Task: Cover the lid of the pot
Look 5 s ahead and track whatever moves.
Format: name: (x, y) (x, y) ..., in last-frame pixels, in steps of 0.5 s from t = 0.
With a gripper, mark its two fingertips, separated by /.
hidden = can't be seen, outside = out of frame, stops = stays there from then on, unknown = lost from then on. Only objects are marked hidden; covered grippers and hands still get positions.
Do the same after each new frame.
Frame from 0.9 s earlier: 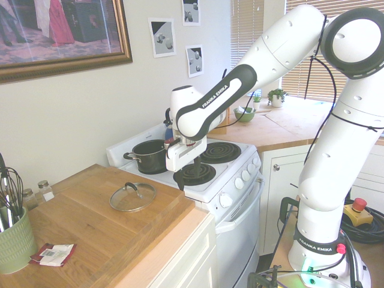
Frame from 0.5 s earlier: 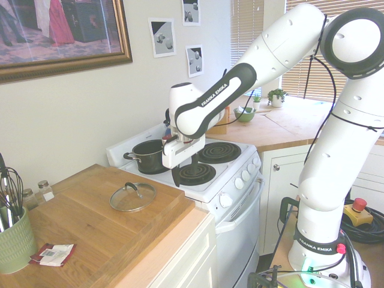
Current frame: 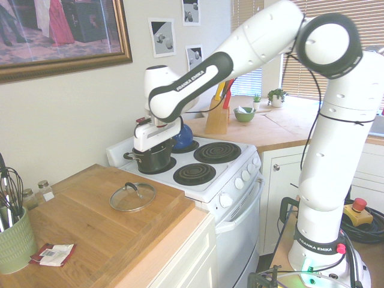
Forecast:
glass pot lid: (133, 196) (133, 196) (133, 196) (133, 196) (133, 196) (134, 195) (129, 175) (137, 150) (145, 136) (150, 142) (151, 145)
robot gripper: (148, 169)/(167, 158) (123, 193)/(141, 180) (122, 197)/(139, 184) (126, 194)/(138, 185) (128, 192)/(135, 187) (129, 191)/(133, 188) (125, 172)/(130, 169) (133, 146)/(138, 144) (141, 131)/(146, 130) (146, 139)/(150, 137) (146, 142)/(151, 141)

